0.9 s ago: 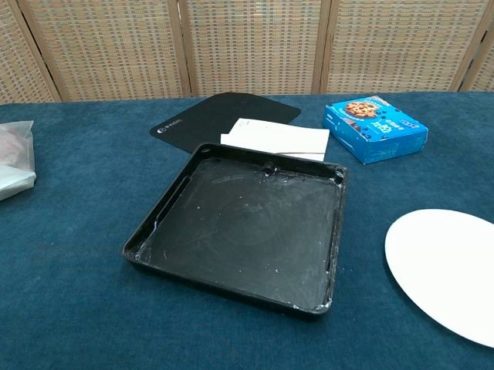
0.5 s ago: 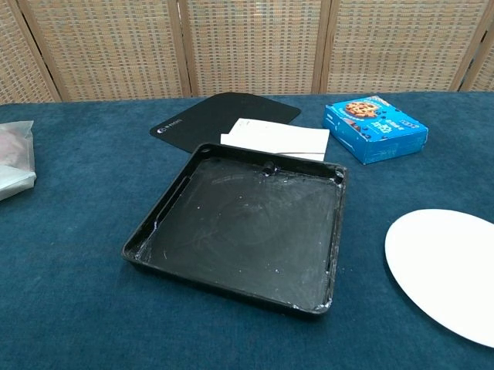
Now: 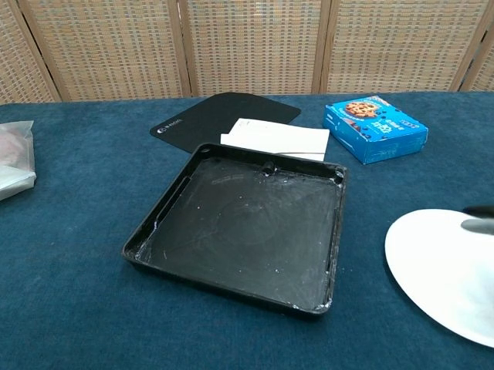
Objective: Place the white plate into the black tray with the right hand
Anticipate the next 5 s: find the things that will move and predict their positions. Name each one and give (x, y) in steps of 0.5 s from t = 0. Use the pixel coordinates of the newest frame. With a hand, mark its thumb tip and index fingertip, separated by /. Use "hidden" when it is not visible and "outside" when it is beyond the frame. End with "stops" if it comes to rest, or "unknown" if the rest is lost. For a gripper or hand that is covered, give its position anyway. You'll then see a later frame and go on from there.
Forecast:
white round plate: (472, 279) (469, 276) (462, 254) (454, 223) (456, 192) (438, 143) (333, 133) (243, 182) (236, 200) (246, 213) (246, 213)
five-fingered robot hand: (492, 312)/(461, 225) (480, 305)/(434, 241) (470, 284)/(423, 231) (465, 260)/(439, 226) (476, 231)/(474, 223) (471, 177)/(468, 169) (367, 156)/(362, 150) (272, 190)/(267, 187) (276, 208)/(225, 182) (360, 174)/(273, 106) (492, 123)/(463, 52)

